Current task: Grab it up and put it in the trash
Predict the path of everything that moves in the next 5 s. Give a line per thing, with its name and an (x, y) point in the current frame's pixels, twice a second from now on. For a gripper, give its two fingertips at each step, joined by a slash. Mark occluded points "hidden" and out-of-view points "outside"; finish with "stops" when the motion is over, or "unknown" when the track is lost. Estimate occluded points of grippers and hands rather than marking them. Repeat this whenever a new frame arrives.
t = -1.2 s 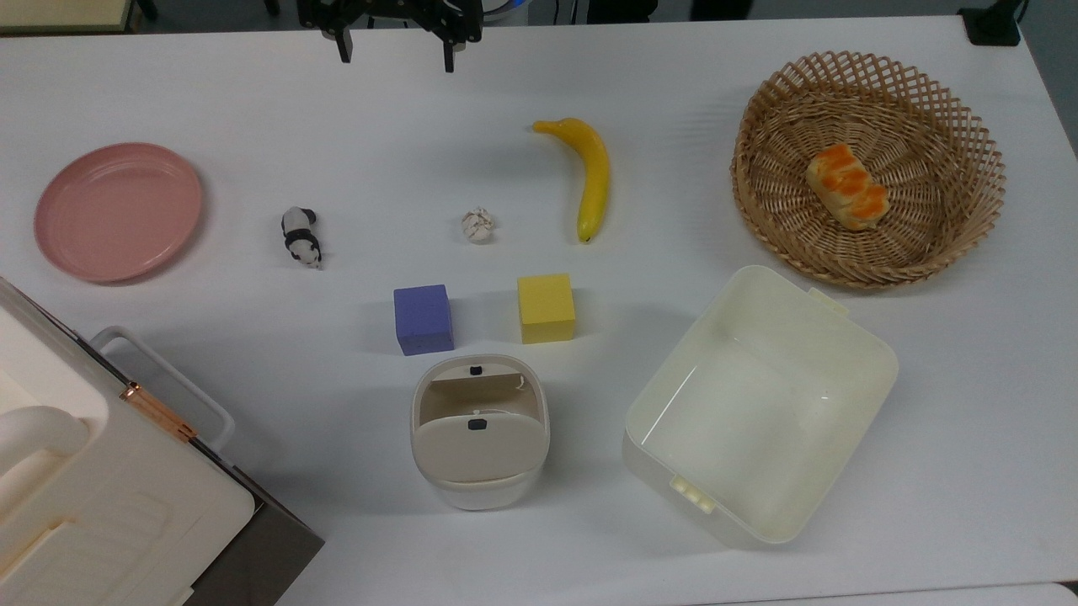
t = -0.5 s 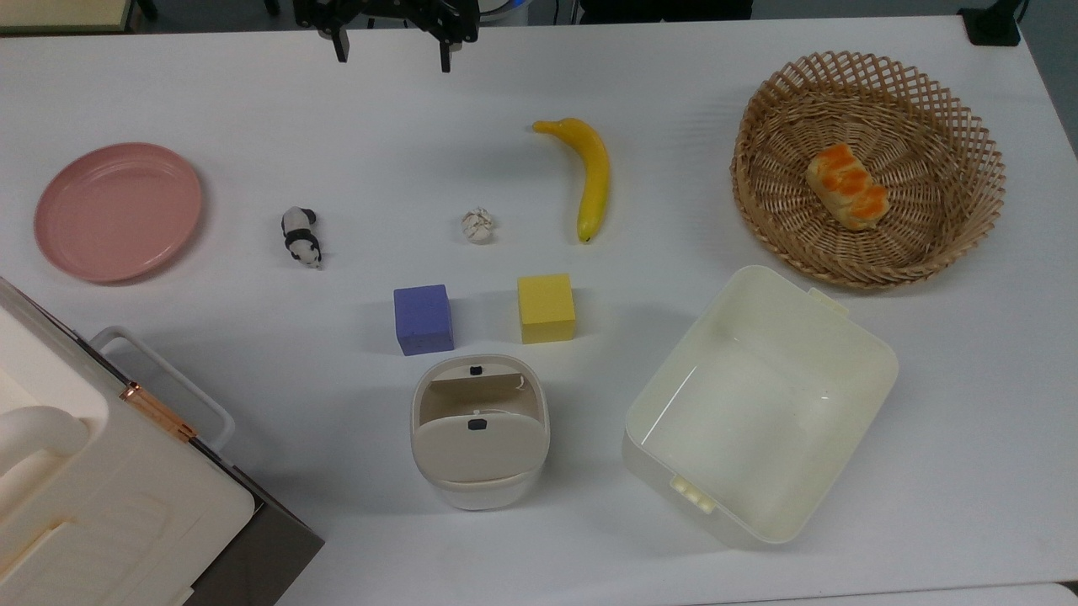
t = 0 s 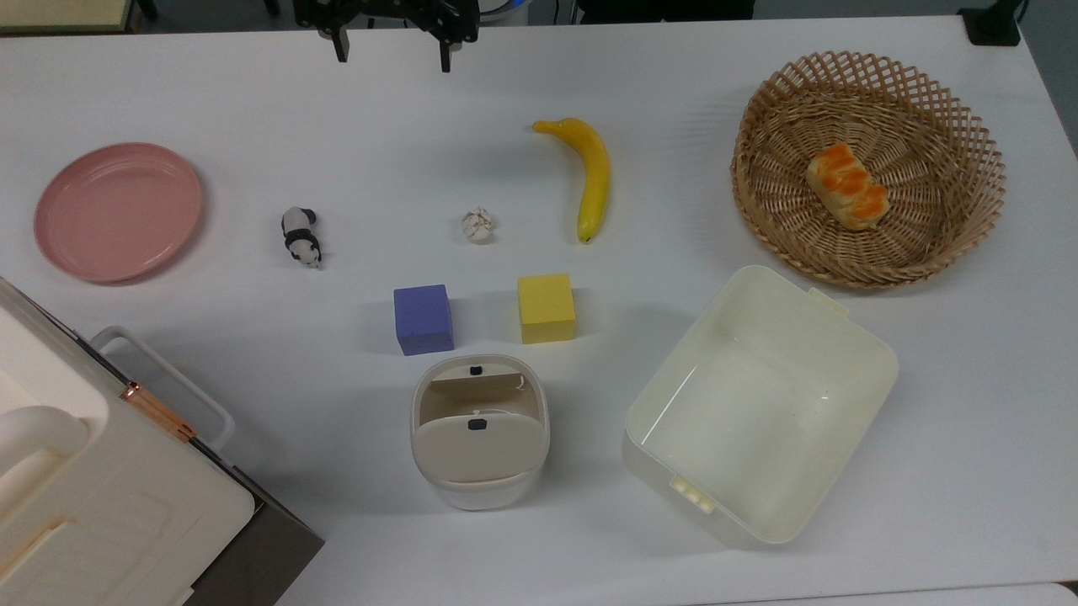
black two-finger gripper: (342, 61)/(446, 71) (339, 61)/(443, 71) (337, 61)/(441, 71) (336, 60)/(441, 71) (338, 60)/(442, 71) (358, 80)/(458, 89) (401, 140)/(492, 144) (458, 212)/(536, 212) (452, 232)/(525, 232) (471, 237)/(501, 237) (471, 248)/(497, 248)

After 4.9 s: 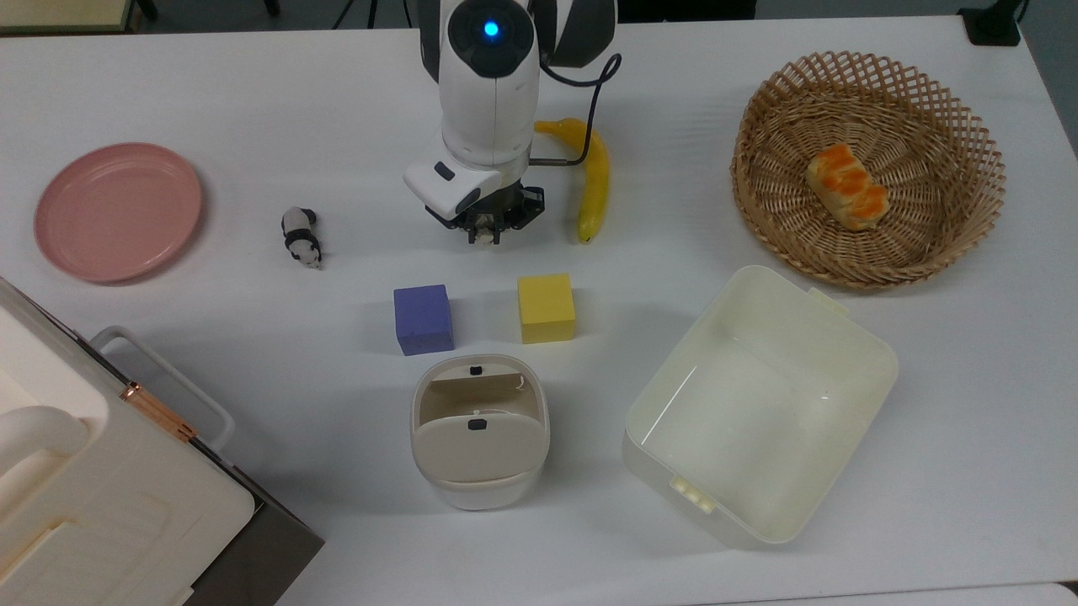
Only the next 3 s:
crumpled white paper ball: (483, 234) (483, 251) (488, 325) hidden hidden hidden hidden
black two-finger gripper: (472, 242)/(497, 242) (469, 263)/(498, 263) (470, 339)/(506, 339) (461, 393)/(529, 391) (447, 375)/(531, 373) (409, 235)/(505, 240) (377, 119)/(477, 129)

